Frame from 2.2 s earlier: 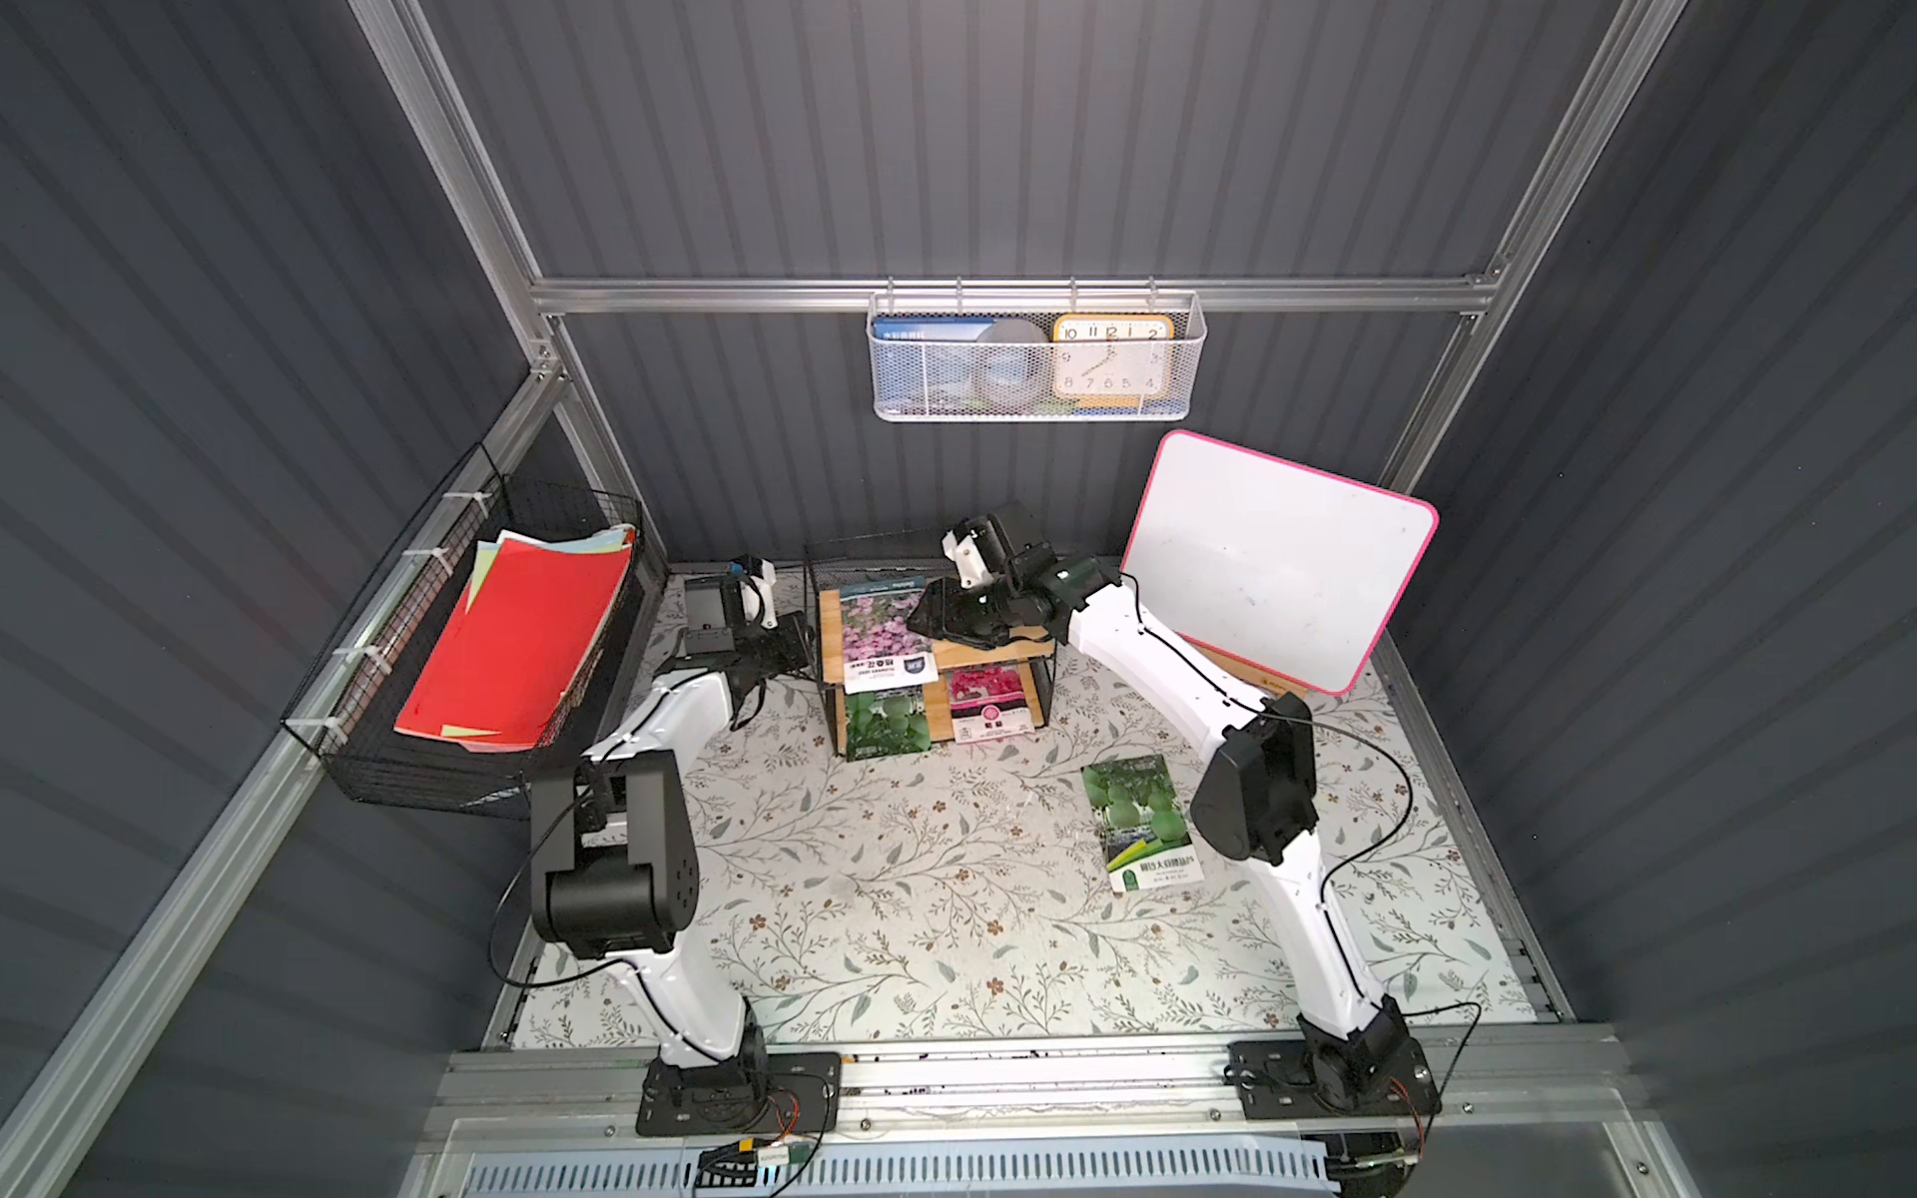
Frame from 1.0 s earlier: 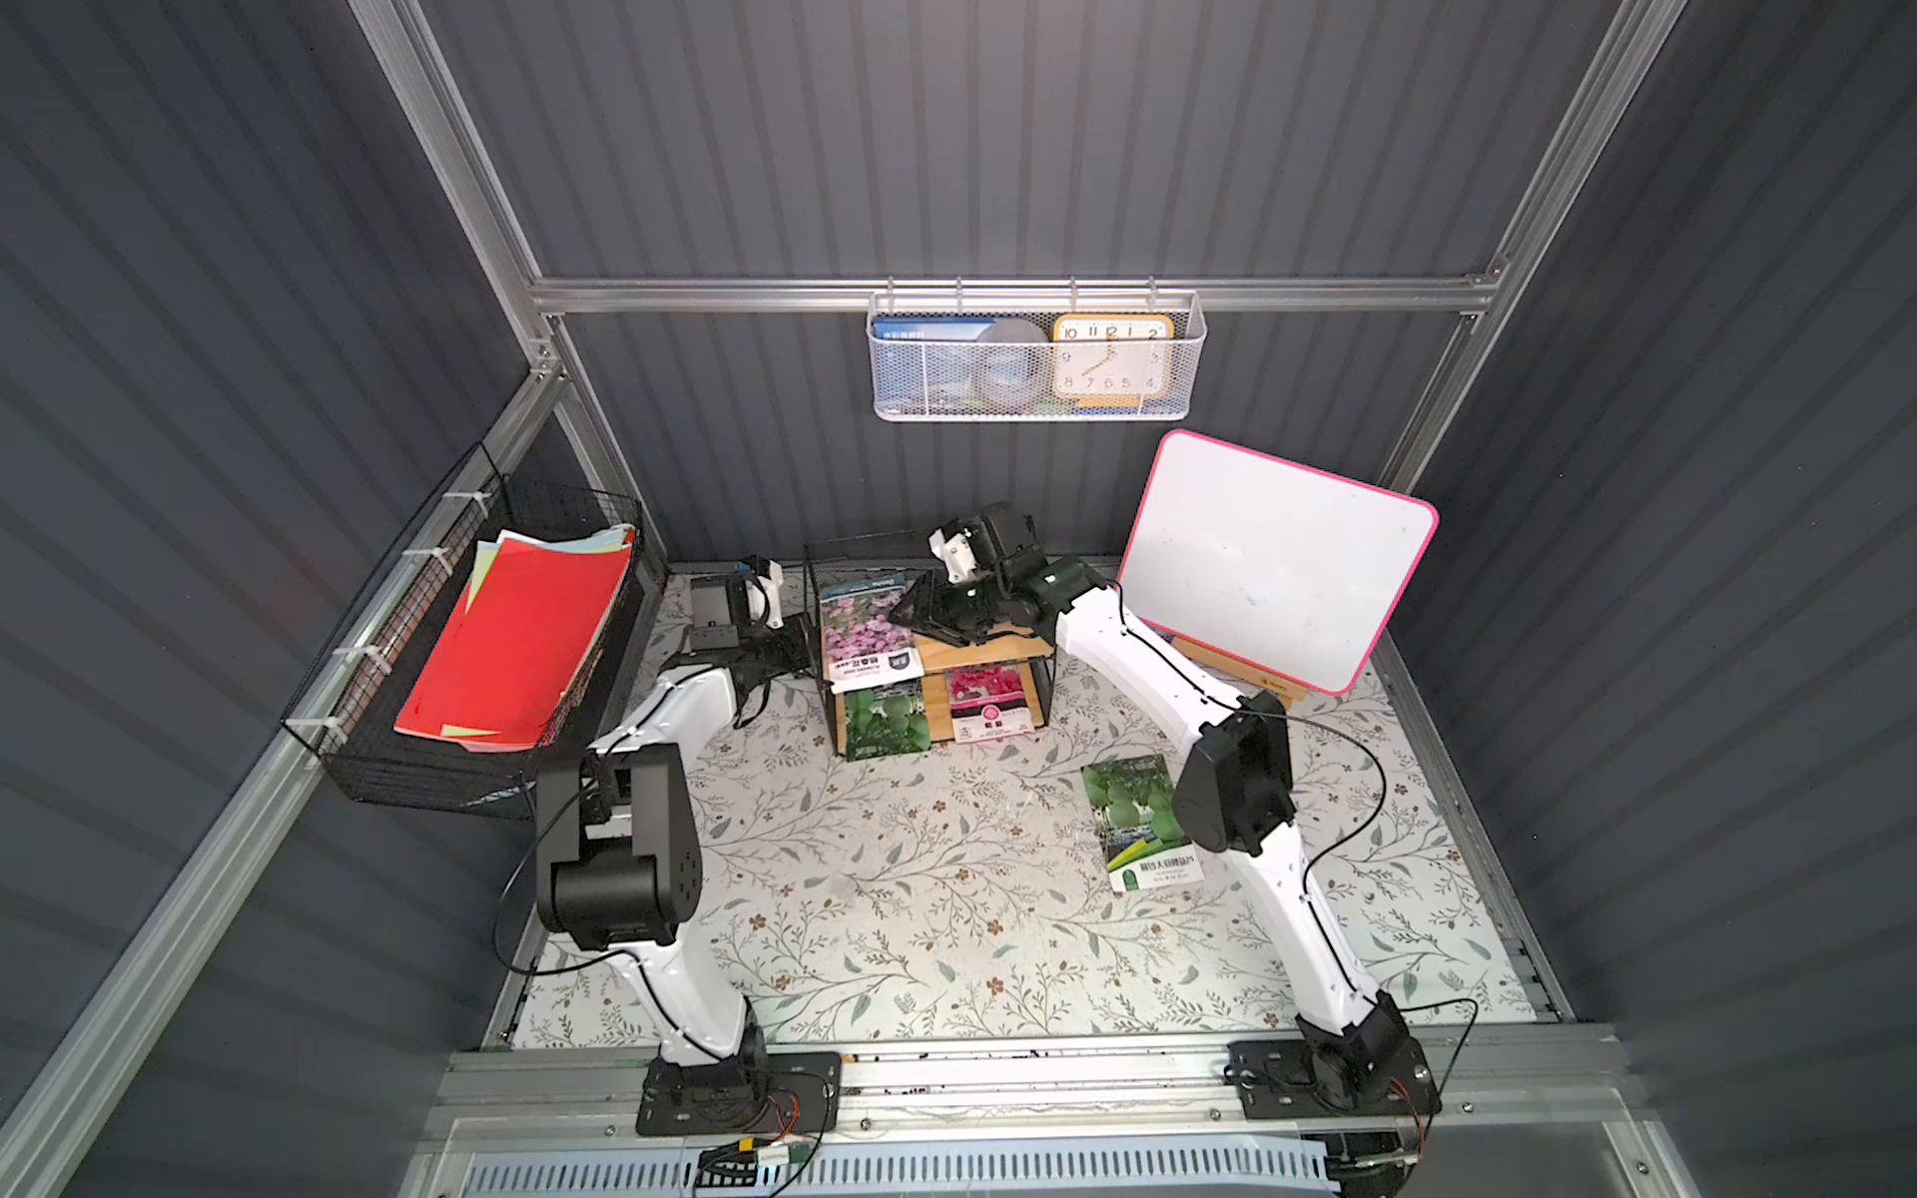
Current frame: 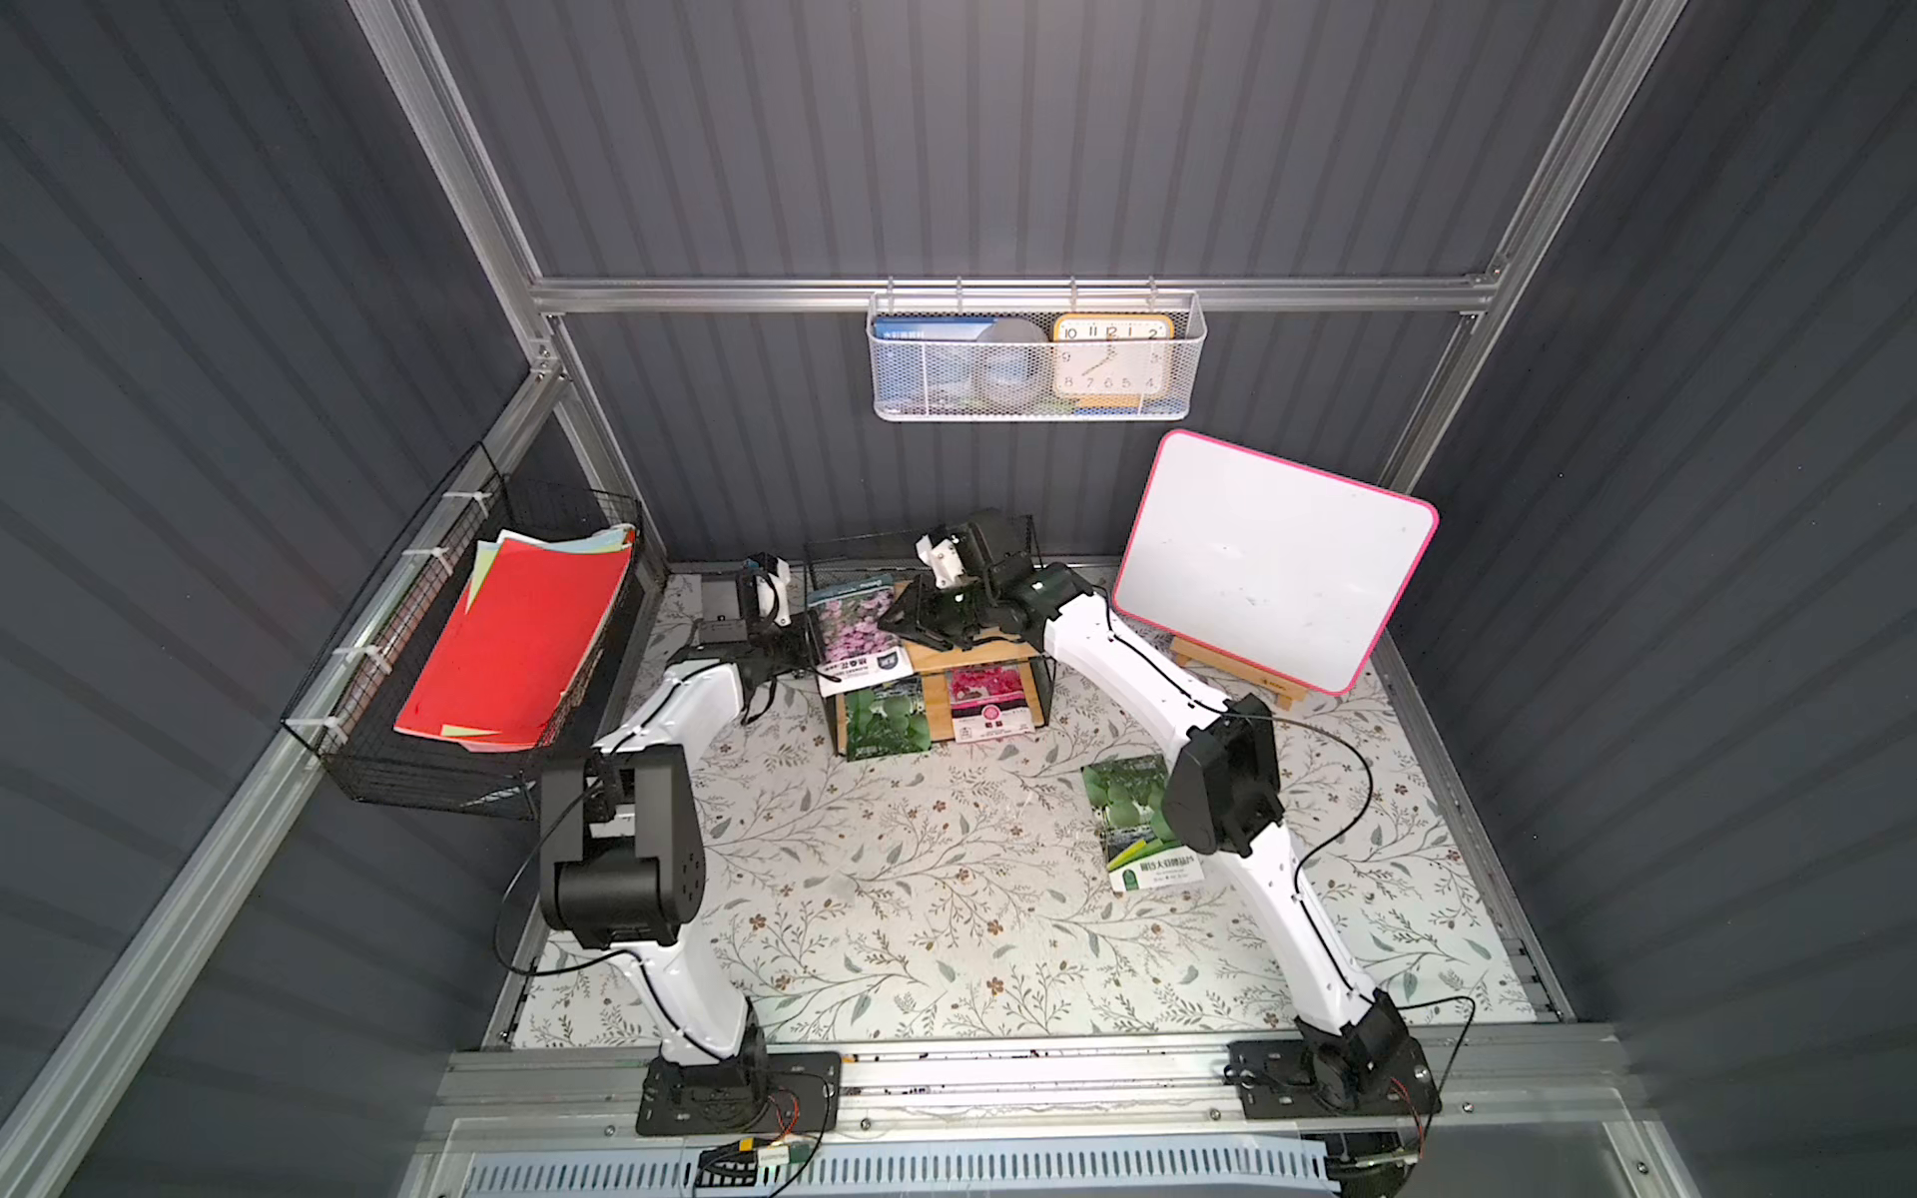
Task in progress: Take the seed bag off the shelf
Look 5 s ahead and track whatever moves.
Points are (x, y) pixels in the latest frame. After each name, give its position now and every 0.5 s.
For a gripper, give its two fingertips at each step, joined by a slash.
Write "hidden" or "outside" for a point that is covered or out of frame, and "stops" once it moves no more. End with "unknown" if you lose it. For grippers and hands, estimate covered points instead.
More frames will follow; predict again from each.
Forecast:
purple flower seed bag: (860, 638) (870, 632) (881, 626) (938, 652) (1019, 767) (1043, 849) (1030, 842) (1018, 835) stops
robot's left gripper: (823, 635)/(823, 635) (823, 634)/(823, 634) (808, 620)/(808, 620) (765, 567)/(765, 567) (732, 540)/(732, 540) (749, 536)/(749, 536) (792, 585)/(792, 585) (813, 616)/(813, 616) (811, 624)/(811, 624) (812, 645)/(812, 645) (831, 718)/(831, 718)
robot's right gripper: (875, 626)/(887, 631) (880, 632)/(881, 633) (907, 613)/(908, 613) (959, 638)/(960, 639) (1047, 761)/(1048, 761) (1066, 847)/(1067, 847) (1052, 834)/(1053, 834) (1044, 834)/(1045, 835) (1036, 826)/(1060, 831) (1047, 807)/(1087, 812) (1016, 795)/(1049, 797)

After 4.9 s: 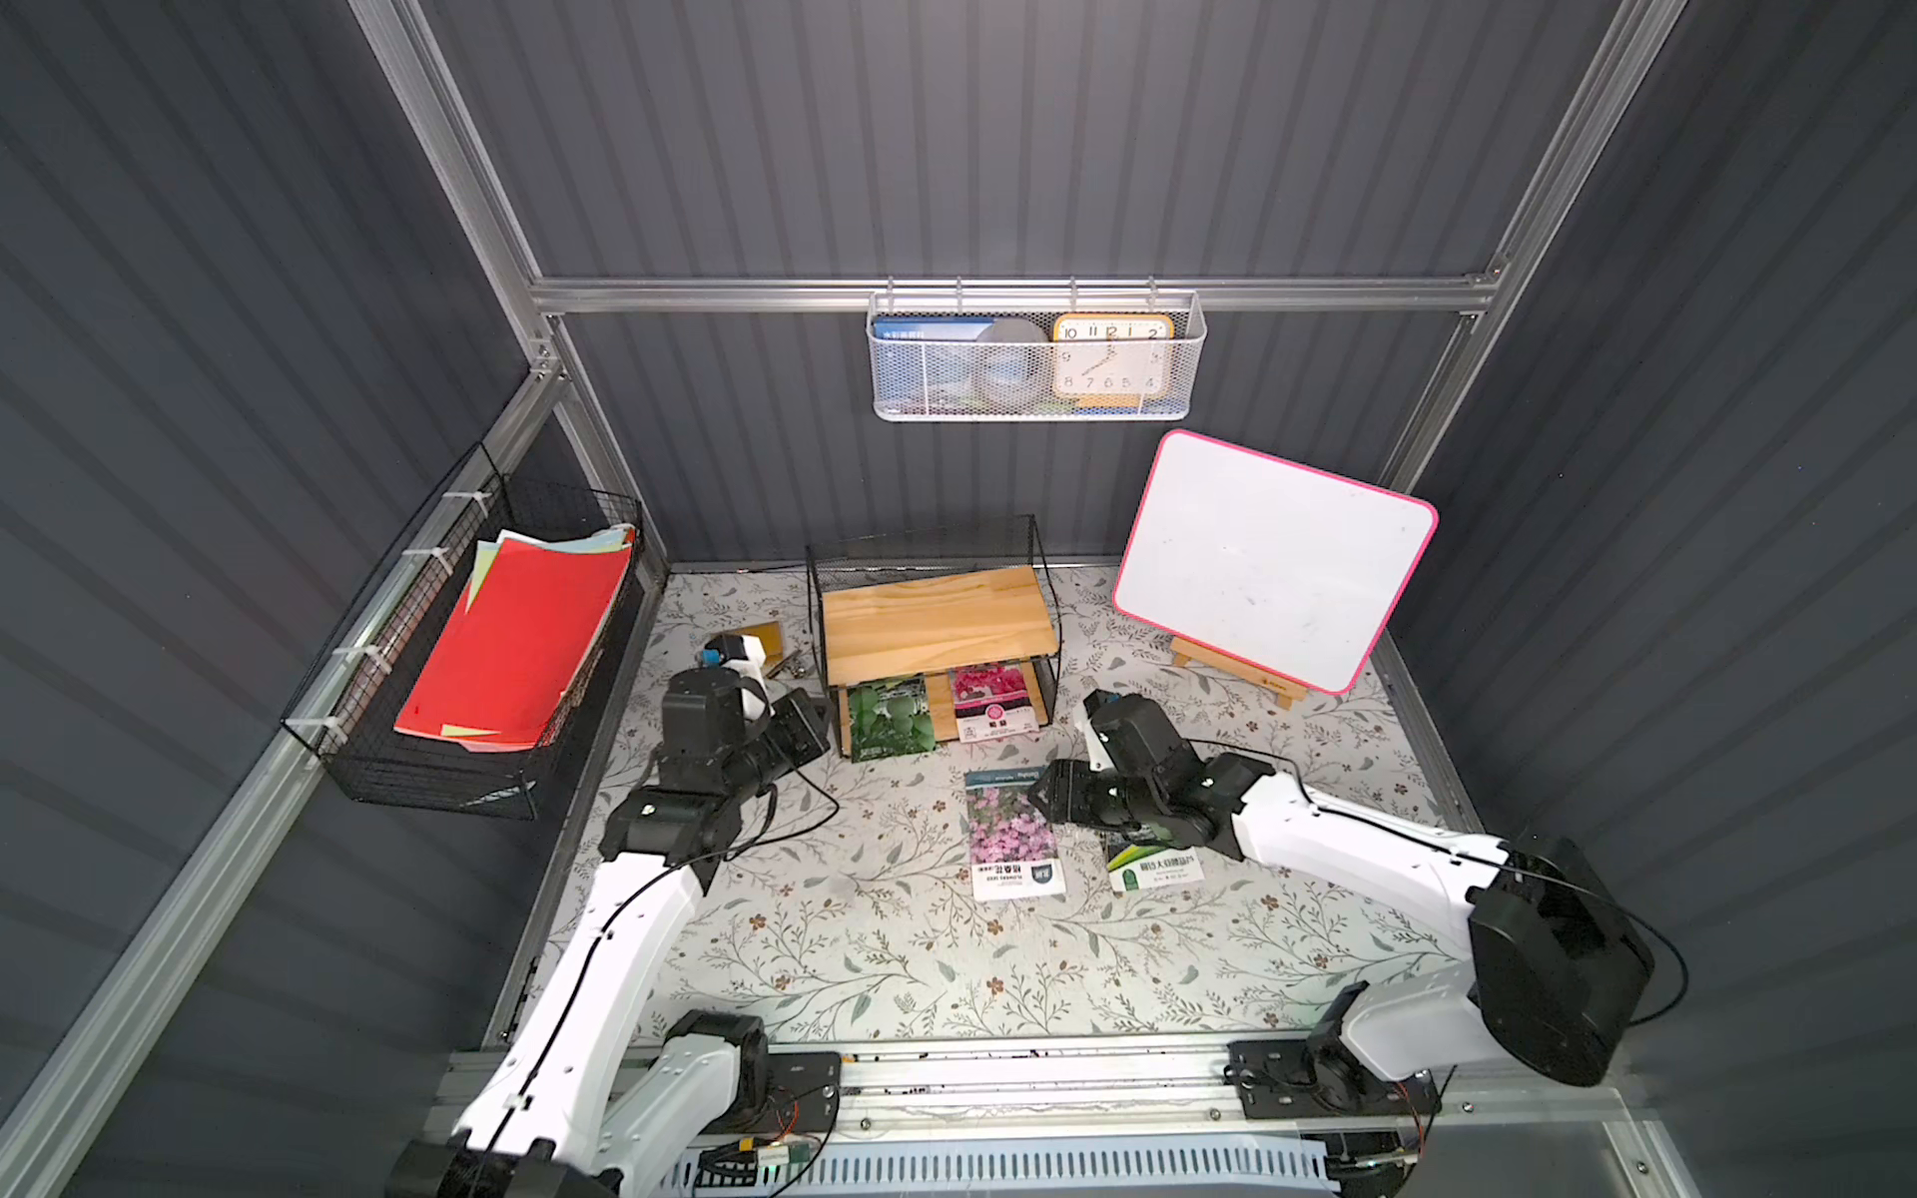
robot's left gripper: (826, 706)/(826, 706) (829, 712)/(829, 712) (830, 724)/(830, 724) (841, 724)/(843, 722) (857, 749)/(875, 740) (861, 765)/(882, 752) (863, 768)/(884, 755) (863, 767)/(884, 754) (863, 766)/(884, 754) (863, 766)/(884, 753) (876, 780)/(896, 769)
robot's right gripper: (1028, 796)/(1062, 799) (984, 775)/(1013, 782) (988, 747)/(1014, 767) (987, 737)/(1010, 759) (985, 721)/(1007, 743) (987, 722)/(1007, 744) (991, 721)/(1005, 737) (991, 723)/(1004, 735) (991, 720)/(1002, 731) (994, 712)/(998, 717) (995, 708)/(995, 708)

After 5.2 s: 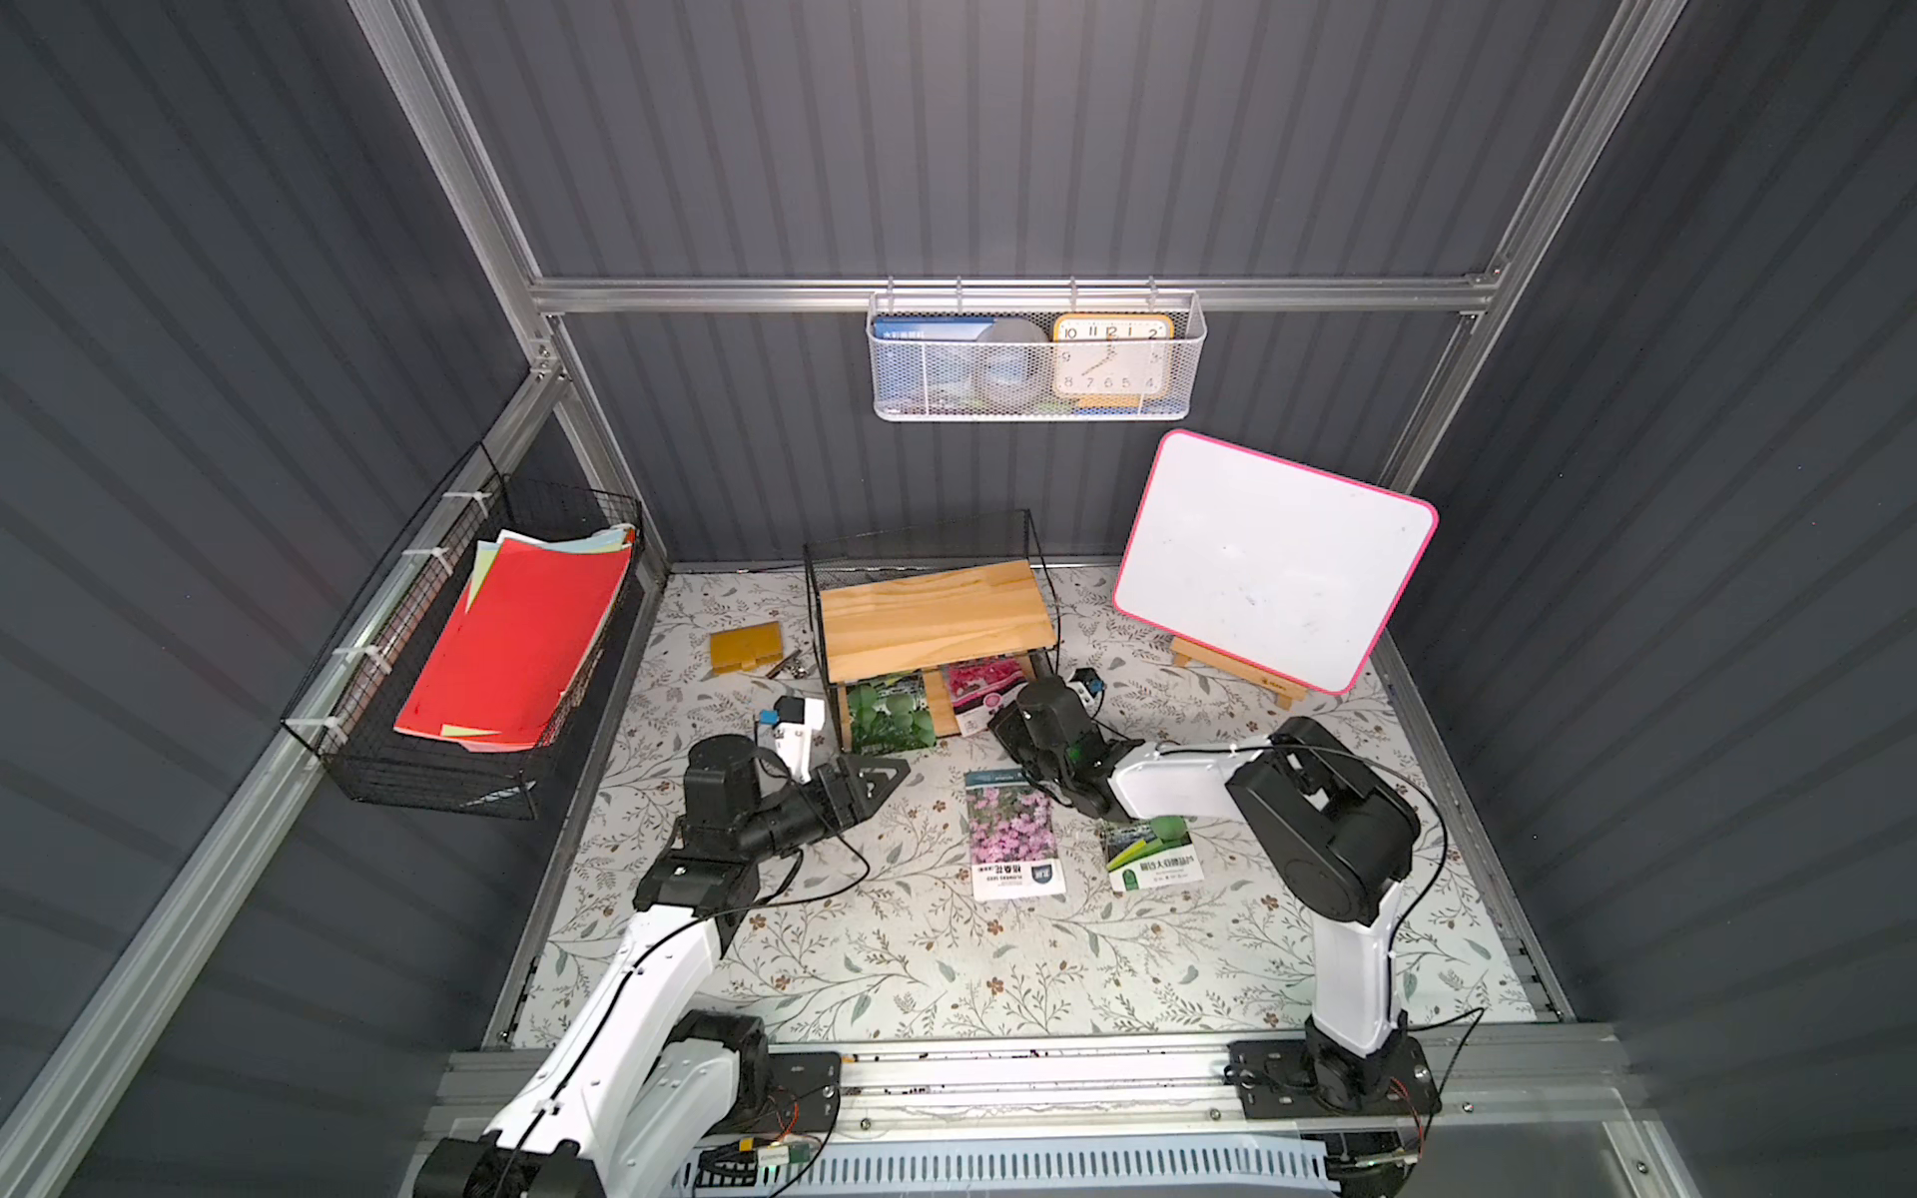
magenta flower seed bag: (986, 686) (995, 683) (991, 686) (988, 689) (984, 695) (974, 710) (960, 726) (953, 739) (958, 720) (944, 741) (931, 744)
robot's right gripper: (998, 714)/(998, 714) (1008, 709)/(1008, 709) (1014, 714)/(1014, 714) (991, 726)/(991, 726) (1002, 719)/(1002, 719) (988, 736)/(988, 736) (978, 756)/(978, 756) (966, 776)/(966, 776) (975, 755)/(975, 755) (958, 774)/(958, 774) (951, 780)/(951, 780)

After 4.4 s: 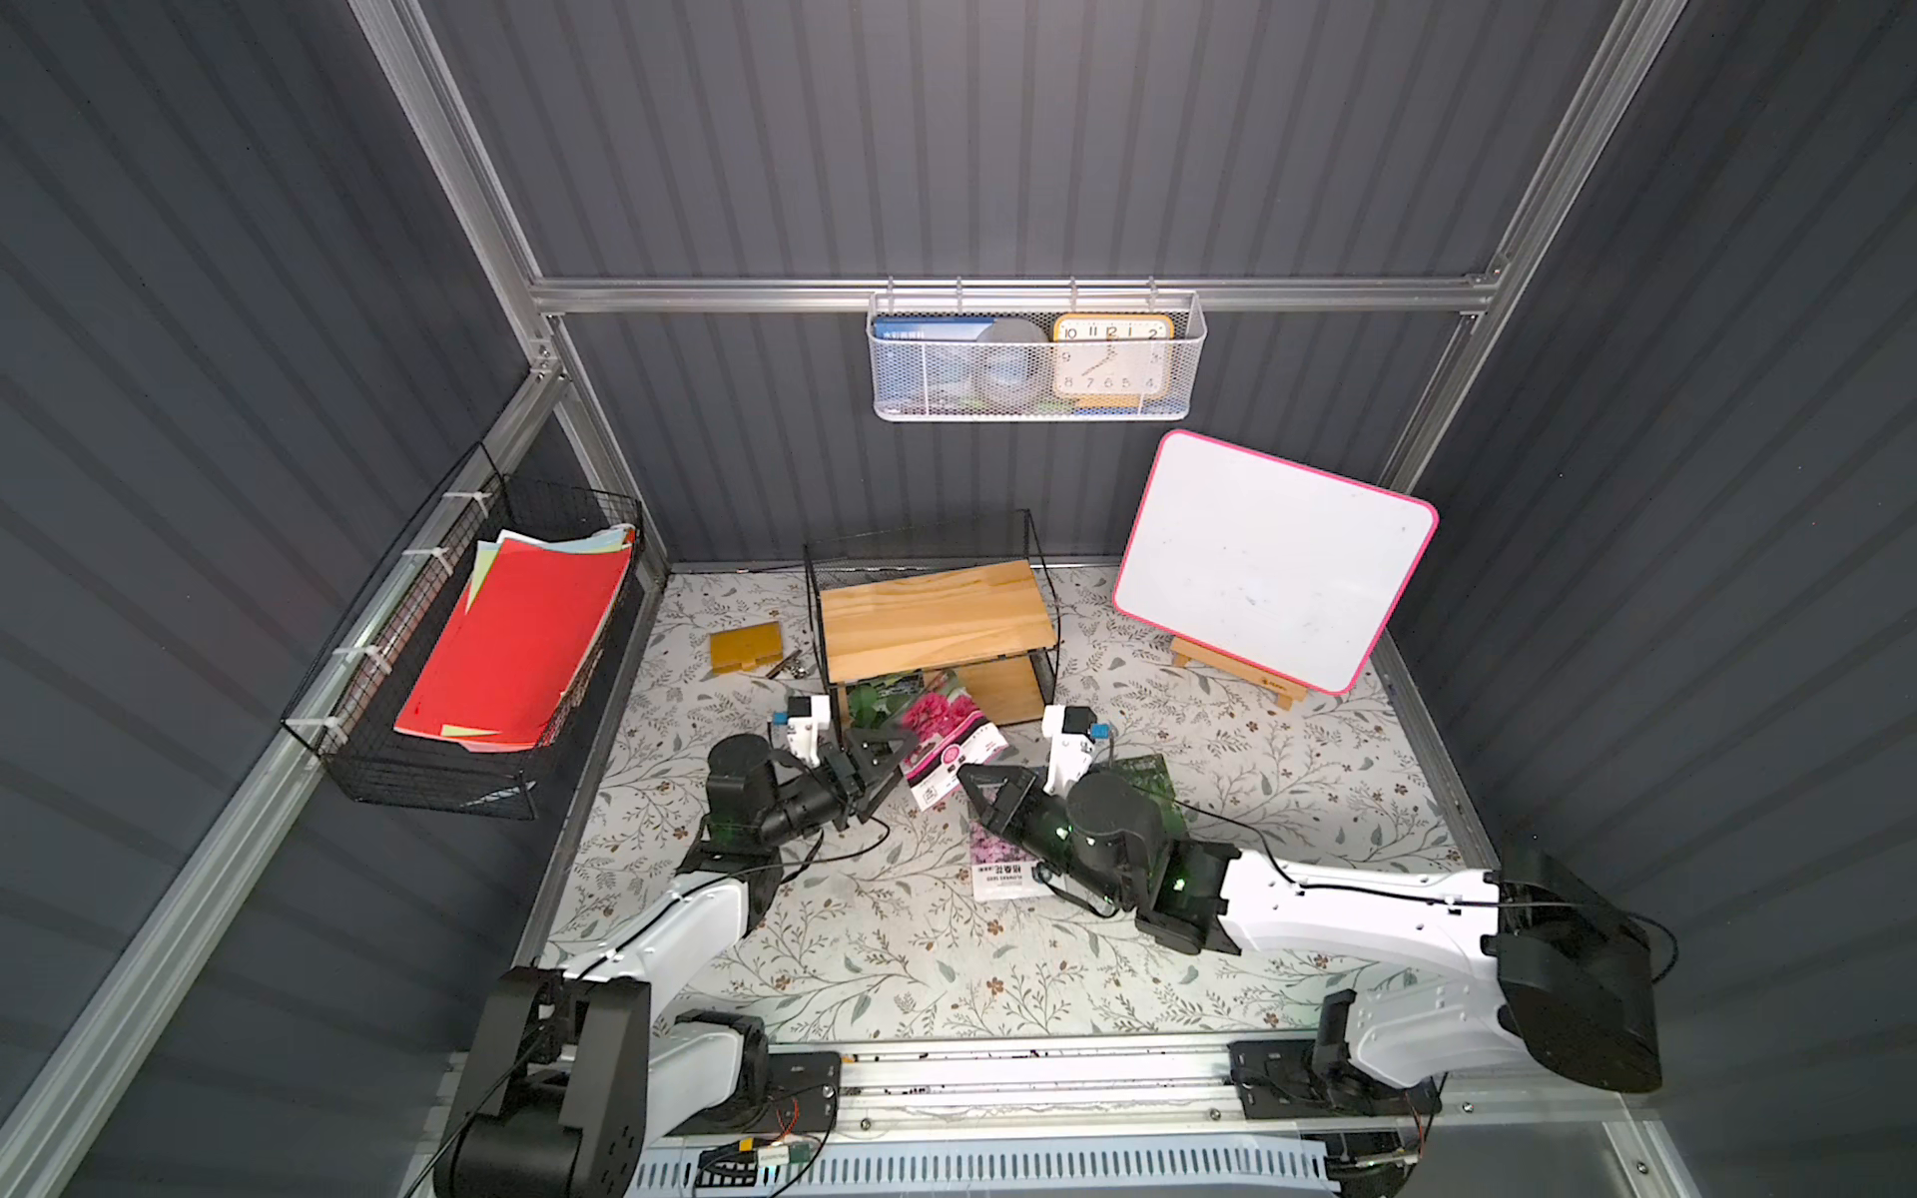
magenta flower seed bag: (947, 740) (933, 744) (925, 747) (922, 751) (920, 754) (915, 795) (909, 846) stops
robot's left gripper: (904, 766)/(914, 740) (900, 756)/(906, 734) (895, 743)/(897, 735) (894, 747)/(895, 743) (900, 735)/(902, 733) (904, 809)/(905, 807) (892, 838)/(894, 837) (888, 830)/(889, 830) (880, 848)/(889, 841) (860, 844)/(888, 818) (821, 813)/(868, 765)
robot's right gripper: (961, 771)/(961, 771) (953, 779)/(953, 779) (952, 782)/(952, 782) (957, 786)/(964, 789) (1041, 759)/(1057, 767) (1203, 738)/(1219, 742) (1163, 759)/(1179, 756) (1144, 769)/(1155, 764) (1142, 769)/(1153, 764) (1145, 769)/(1155, 764) (1118, 774)/(1132, 771)

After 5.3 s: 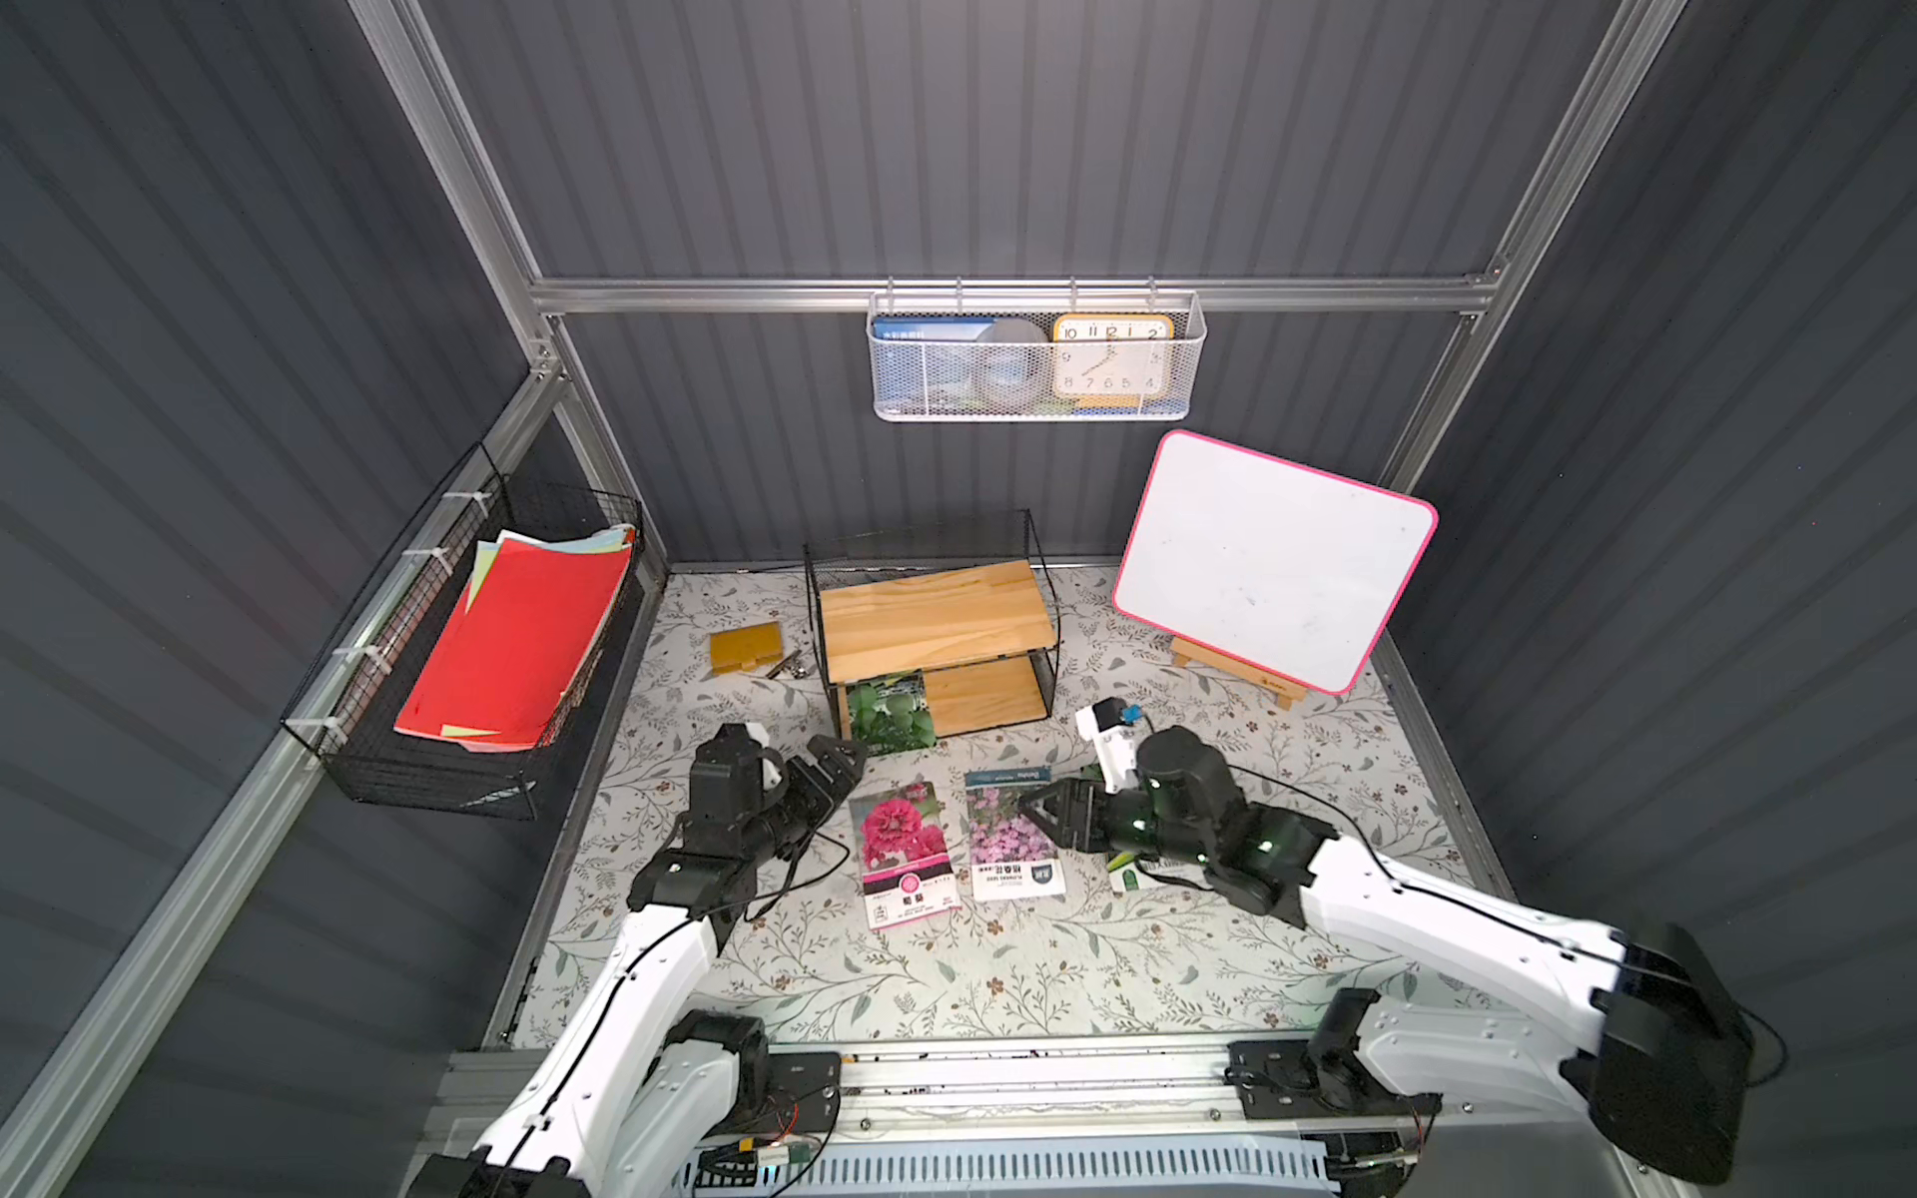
robot's right gripper: (1016, 803)/(1041, 801) (931, 785)/(959, 797) (909, 763)/(936, 778) (895, 747)/(920, 762) (895, 751)/(920, 766) (900, 733)/(923, 748) (903, 733)/(924, 746) (900, 722)/(919, 735) (900, 711)/(918, 724) (898, 705)/(915, 717) (895, 694)/(906, 702)

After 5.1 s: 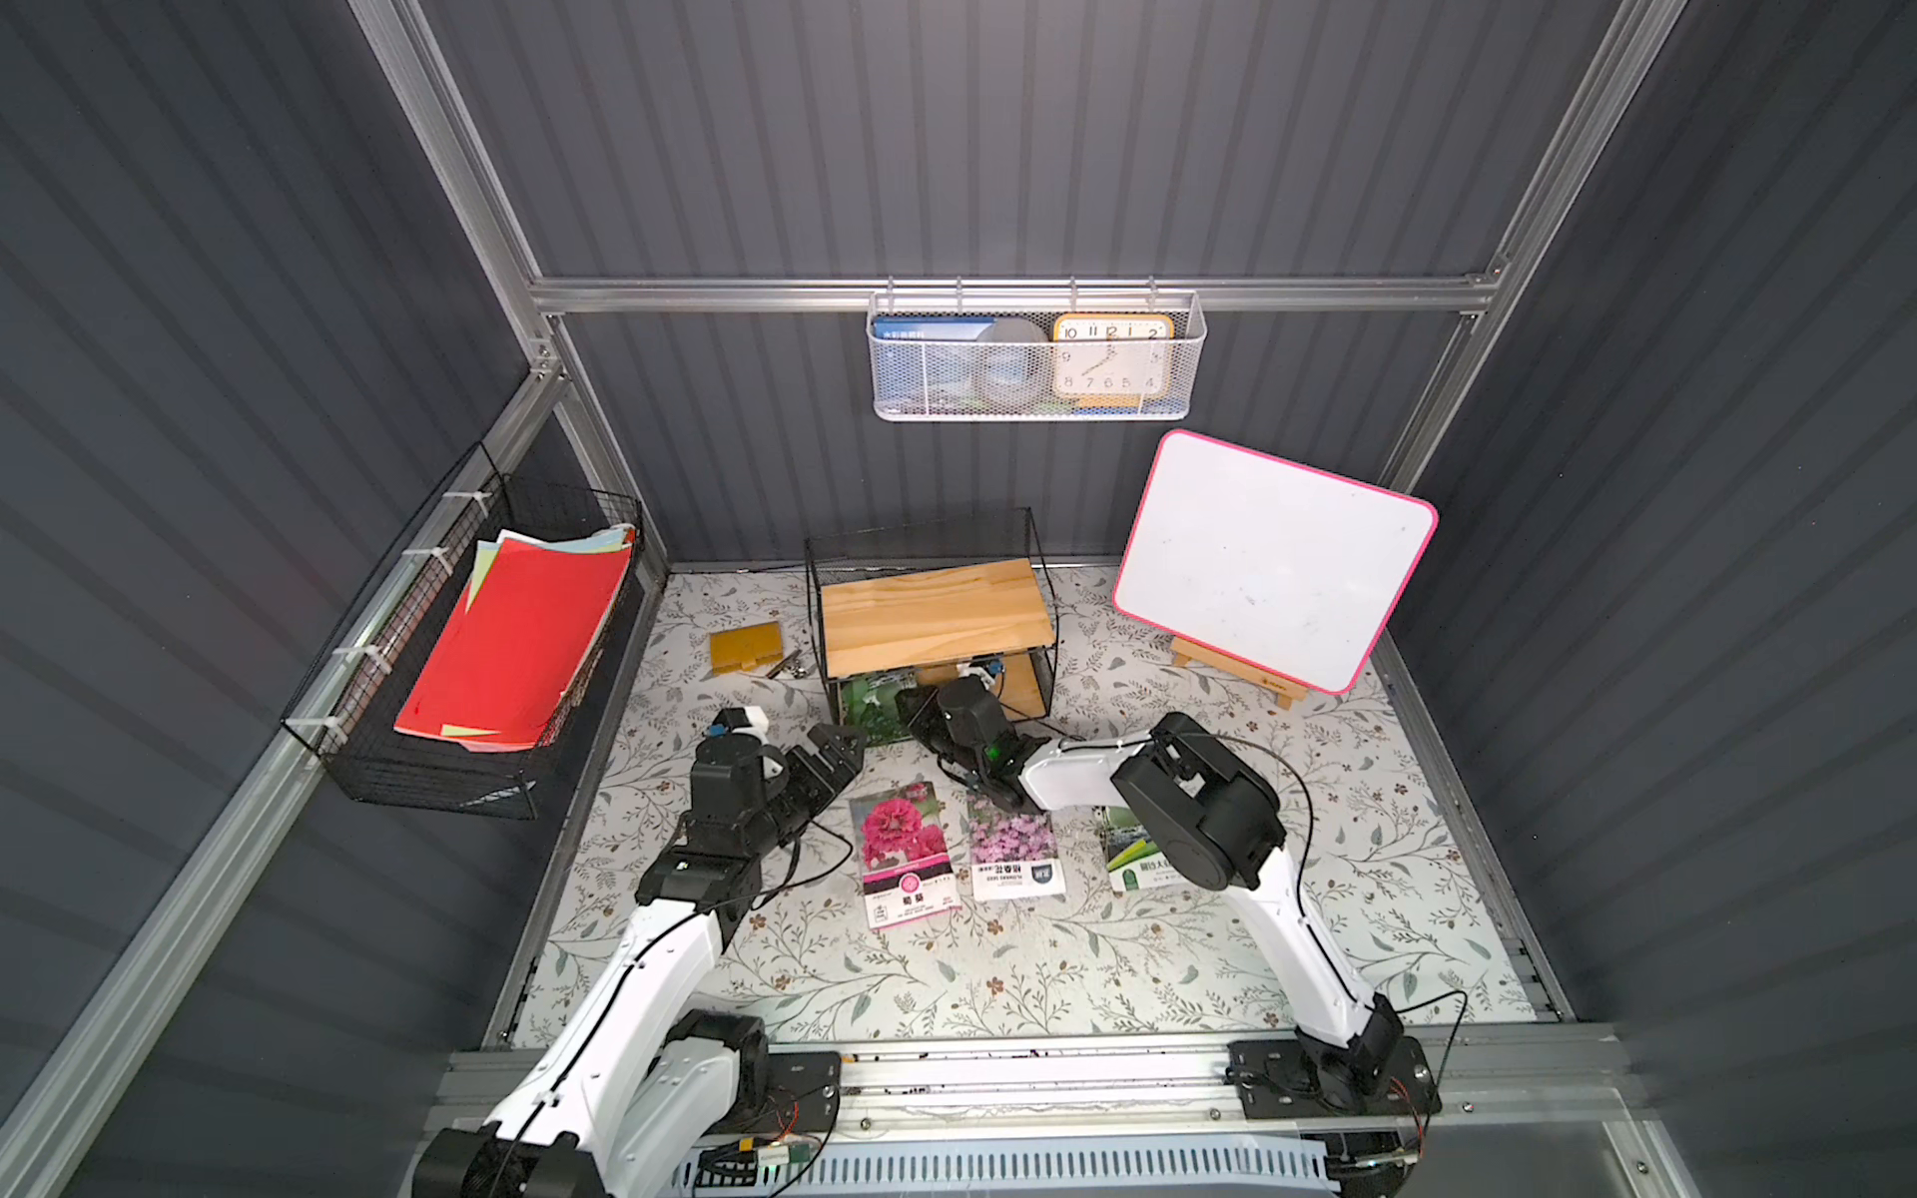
dark green leafy seed bag: (878, 701) (878, 703) (910, 719) (964, 767) (1090, 773) (1198, 818) (1238, 802) (1250, 806) (1270, 809) (1271, 818) (1287, 821)
robot's right gripper: (895, 696)/(904, 703) (898, 707)/(899, 708) (927, 713)/(928, 714) (992, 768)/(992, 769) (1127, 782)/(1127, 783) (1223, 825)/(1224, 826) (1269, 805)/(1270, 806) (1278, 814)/(1279, 815) (1300, 818)/(1300, 819) (1302, 835)/(1302, 836) (1318, 838)/(1319, 839)

